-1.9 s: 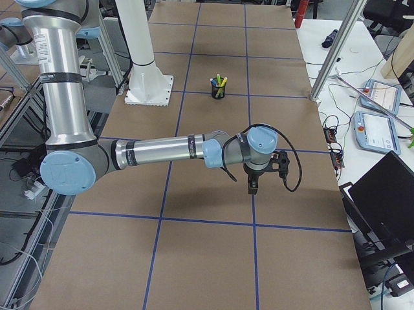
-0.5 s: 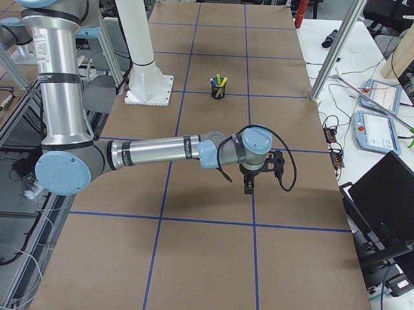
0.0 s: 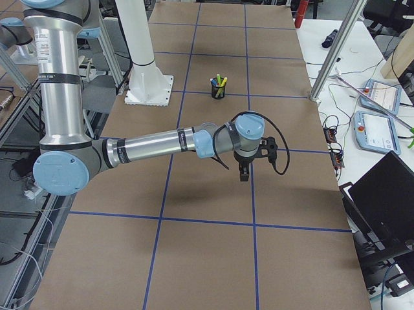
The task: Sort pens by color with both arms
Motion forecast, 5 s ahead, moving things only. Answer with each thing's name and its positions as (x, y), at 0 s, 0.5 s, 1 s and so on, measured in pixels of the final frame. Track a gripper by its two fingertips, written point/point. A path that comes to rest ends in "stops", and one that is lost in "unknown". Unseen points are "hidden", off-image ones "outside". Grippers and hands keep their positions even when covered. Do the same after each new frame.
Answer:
blue pen: (217, 87) hidden hidden (217, 87) (217, 87) (217, 87) (217, 87) (217, 87) (217, 87) (217, 83) (217, 79)
robot's right gripper: (241, 157)/(242, 177) (236, 132)/(236, 151) (234, 92)/(233, 108) (223, 69)/(223, 83) (215, 67)/(216, 79) (211, 70)/(213, 80) (211, 74)/(213, 82) (211, 76)/(213, 83) (211, 79)/(212, 83) (212, 78)/(212, 80) (212, 72)/(212, 74)

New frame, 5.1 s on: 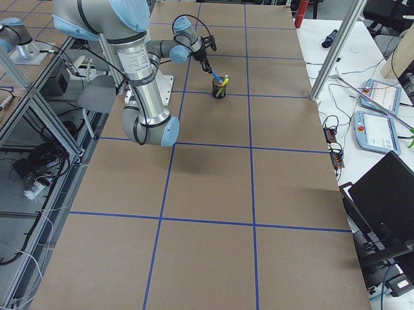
blue pen: (217, 78) (226, 74) (235, 72) (248, 85) (261, 98) (269, 107) (267, 109) (266, 111) stops
robot's left gripper: outside/(230, 3) outside/(230, 3) outside/(230, 3) outside/(230, 2) outside/(230, 2) outside/(231, 2) outside/(232, 2) (235, 0)/(236, 4) (233, 17)/(236, 23) (223, 37)/(230, 46) (226, 60)/(234, 70)
robot's right gripper: (211, 71)/(211, 73) (206, 63)/(207, 65) (229, 65)/(230, 67) (257, 85)/(257, 87) (265, 99)/(264, 101) (260, 103)/(260, 106) (258, 104)/(258, 108) (252, 96)/(252, 107) (253, 99)/(252, 114) (255, 122)/(255, 139) (252, 143)/(253, 162)

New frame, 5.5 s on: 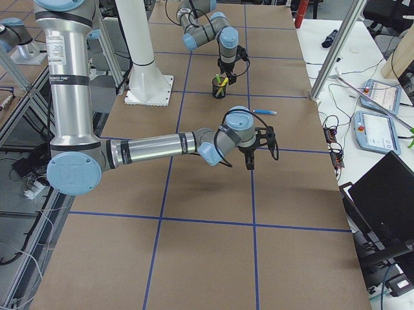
white marker with red cap: (218, 88) (218, 88) (218, 88) (219, 87) (220, 86) (227, 75) (240, 69) (261, 82) (274, 92) (272, 96) (271, 99)
robot's left gripper: (223, 74)/(230, 84) (220, 79)/(226, 88) (216, 82)/(221, 90) (217, 84)/(219, 87) (216, 78)/(217, 81) (216, 64)/(218, 66) (235, 62)/(236, 63) (258, 78)/(259, 79) (267, 89)/(267, 90) stops

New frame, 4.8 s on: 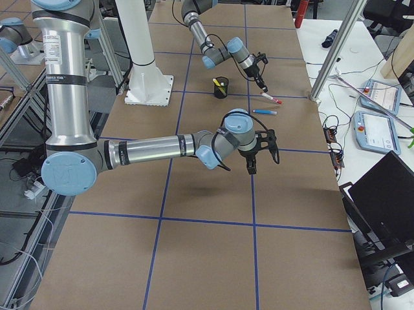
green pen: (221, 87) (221, 87) (221, 87) (221, 87) hidden hidden hidden hidden hidden hidden (261, 69)
robot's left gripper: (266, 90)/(267, 92) (266, 84)/(268, 90) (264, 65)/(266, 69) (258, 42)/(259, 46) (256, 28)/(256, 31) (254, 27)/(254, 29) stops
robot's right gripper: (253, 151)/(254, 171) (255, 148)/(257, 168) (263, 122)/(262, 140) (253, 90)/(250, 106) (232, 76)/(229, 91) (224, 75)/(222, 89) (222, 79)/(221, 88) (225, 80)/(225, 83) (231, 65)/(231, 69) (247, 60)/(247, 63) (257, 65)/(257, 67)

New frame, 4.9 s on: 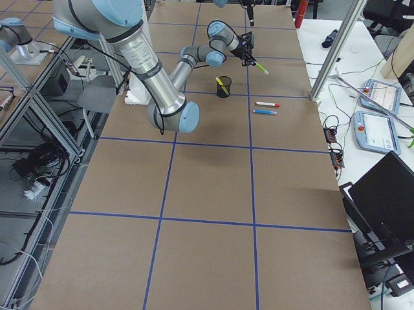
green pen: (261, 68) (262, 77) (263, 86) (264, 93) stops
robot's left gripper: (252, 25)/(252, 27) (250, 23)/(250, 25) (249, 23)/(249, 25) (250, 23)/(250, 25) (249, 24)/(251, 26) (236, 36)/(238, 40) (218, 52)/(219, 59) (213, 65)/(213, 72) (217, 73)/(216, 79) (217, 76)/(217, 81) (218, 78)/(218, 82)
robot's right gripper: (256, 63)/(256, 66) (261, 75)/(261, 77) (262, 83)/(261, 84) (263, 78)/(262, 84) (261, 68)/(261, 79) (264, 74)/(265, 88) (263, 101)/(266, 116) (261, 112)/(264, 127) (261, 114)/(264, 129) (259, 117)/(263, 132) (259, 119)/(263, 134)

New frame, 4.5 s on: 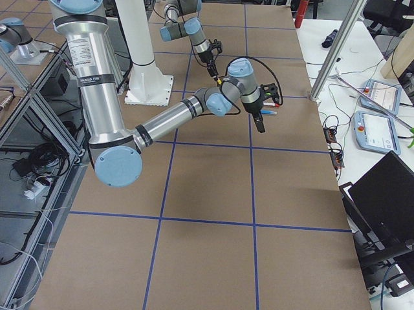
yellow pen: (223, 86) (223, 86) (223, 86) (226, 80) (232, 70) (239, 60) (261, 68) (275, 74) (277, 79) (274, 82) (272, 85)
robot's left gripper: (217, 76)/(217, 81) (218, 78)/(218, 82) (218, 78)/(218, 81) (219, 79)/(219, 80) (222, 65)/(222, 66) (233, 51)/(233, 52) (254, 61)/(255, 62) (270, 70)/(271, 71) (269, 74)/(270, 74) (265, 72)/(268, 75) (258, 53)/(260, 58)

